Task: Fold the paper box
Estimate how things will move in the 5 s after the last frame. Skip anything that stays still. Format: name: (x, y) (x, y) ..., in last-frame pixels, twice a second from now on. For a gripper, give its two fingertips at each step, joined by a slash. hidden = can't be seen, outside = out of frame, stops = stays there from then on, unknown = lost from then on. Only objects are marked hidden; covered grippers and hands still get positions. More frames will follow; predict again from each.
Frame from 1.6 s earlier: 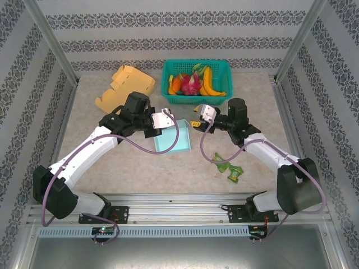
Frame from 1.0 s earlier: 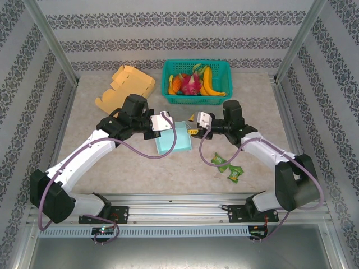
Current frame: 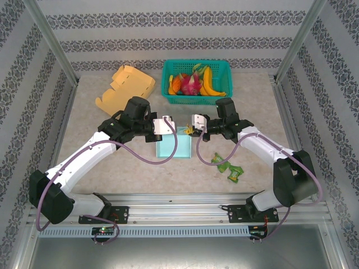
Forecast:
light blue paper box: (173, 142) (174, 141) (174, 140) (173, 141) (173, 142) (173, 143) (172, 147) (171, 150) (170, 153) (169, 155) (167, 155)
robot's left gripper: (170, 128)/(170, 128) (169, 113)/(173, 123) (128, 109)/(144, 105) (146, 127)/(157, 117) (154, 132)/(164, 123) (158, 132)/(166, 125) (155, 140)/(164, 134) (153, 143)/(161, 137) (150, 145)/(158, 139) (148, 147)/(157, 142) (142, 151)/(155, 145)
robot's right gripper: (185, 131)/(185, 131) (188, 130)/(188, 130) (188, 131)/(188, 131) (186, 131)/(186, 131) (186, 132)/(186, 132) (186, 135)/(186, 133) (189, 143)/(190, 136) (196, 147)/(197, 136) (196, 122)/(204, 115) (184, 141)/(195, 138) (184, 150)/(195, 148)

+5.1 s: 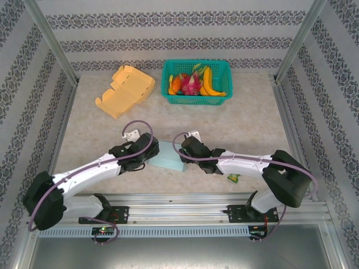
robot's left gripper: (140, 152)/(153, 146) (139, 160)/(153, 157) (139, 161)/(153, 158) (141, 157)/(155, 154) (140, 154)/(159, 150) (144, 157)/(163, 151) (145, 157)/(163, 149) (149, 157)/(166, 149) stops

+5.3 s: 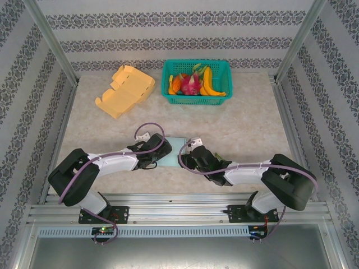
robot's right gripper: (180, 156)/(190, 153) (177, 163)/(185, 160) (176, 164)/(185, 161) (177, 166)/(185, 163) (176, 166)/(184, 164) (175, 166)/(183, 163) (175, 167)/(183, 164) (175, 166)/(183, 163) (175, 164)/(183, 162) (175, 162)/(184, 159) (176, 160)/(184, 158)

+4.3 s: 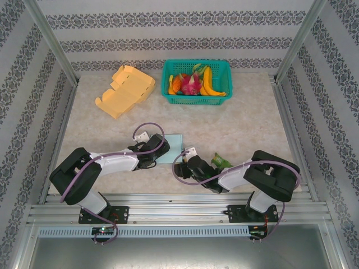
robot's left gripper: (149, 154)/(163, 145) (149, 154)/(163, 145) (149, 154)/(163, 145) (148, 152)/(162, 143) (152, 153)/(167, 145) (153, 154)/(169, 148) (151, 129)/(169, 127) (159, 127)/(176, 128) (168, 129)/(182, 130) (167, 133)/(181, 132) (161, 141)/(176, 137)
robot's right gripper: (175, 164)/(183, 161) (178, 161)/(186, 158) (177, 159)/(183, 157) (176, 155)/(183, 153) (178, 150)/(186, 148) (188, 148)/(195, 147) (190, 146)/(190, 146) (186, 144)/(186, 144) (186, 144)/(186, 144) (186, 144)/(186, 144) (189, 143)/(189, 143)

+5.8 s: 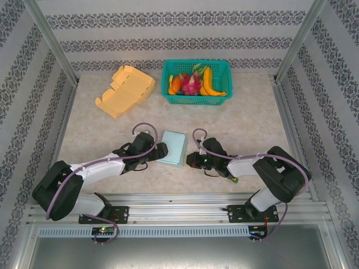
robot's left gripper: (149, 153)/(164, 149) (153, 156)/(169, 153) (157, 160)/(173, 158) (161, 161)/(178, 158) (160, 159)/(178, 156) (149, 151)/(166, 147) (155, 134)/(172, 131) (165, 136)/(180, 134) (170, 134)/(186, 132) (158, 130)/(175, 126) (151, 157)/(167, 150)
robot's right gripper: (186, 160)/(186, 160) (183, 165)/(183, 165) (183, 166)/(183, 166) (182, 165)/(182, 165) (185, 164)/(185, 164) (197, 153)/(197, 153) (192, 138)/(192, 138) (190, 140)/(190, 140) (190, 140)/(190, 140) (197, 135)/(201, 135) (189, 131)/(198, 129)

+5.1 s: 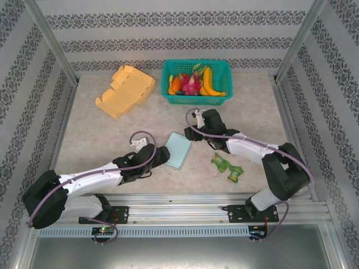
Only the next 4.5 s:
light blue paper box: (176, 151) (178, 150) (186, 146) (197, 138) (210, 130) (217, 131) stops
robot's left gripper: (150, 159)/(165, 152) (161, 163)/(176, 157) (166, 156)/(180, 151) (180, 135)/(195, 131) (195, 126)/(210, 123) (199, 126)/(215, 124) (187, 122)/(205, 121) (141, 141)/(160, 138) (101, 149)/(121, 141) (95, 132)/(108, 119)
robot's right gripper: (187, 131)/(195, 128) (182, 137)/(190, 134) (188, 139)/(195, 137) (205, 132)/(213, 132) (220, 125)/(228, 127) (224, 122)/(234, 125) (231, 123)/(241, 125) (215, 142)/(234, 141) (200, 142)/(220, 136) (201, 130)/(221, 123)

